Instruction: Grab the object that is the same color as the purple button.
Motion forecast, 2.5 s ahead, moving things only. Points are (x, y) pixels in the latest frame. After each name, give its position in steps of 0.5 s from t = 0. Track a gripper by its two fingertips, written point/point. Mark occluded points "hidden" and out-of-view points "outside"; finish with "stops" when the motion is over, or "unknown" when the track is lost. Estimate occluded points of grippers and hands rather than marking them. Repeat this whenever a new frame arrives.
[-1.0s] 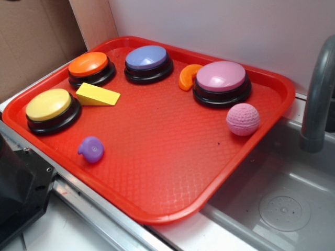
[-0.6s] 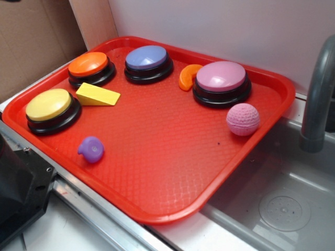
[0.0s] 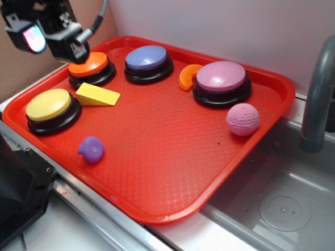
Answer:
small purple toy: (92, 150) (92, 150) (92, 150) (90, 148) (90, 129) (92, 82)
robot's right gripper: (43, 50)/(76, 56) (67, 101)/(102, 110) (71, 129)/(106, 141) (73, 144)/(106, 154) (81, 146)/(103, 153) (85, 94)/(110, 97)

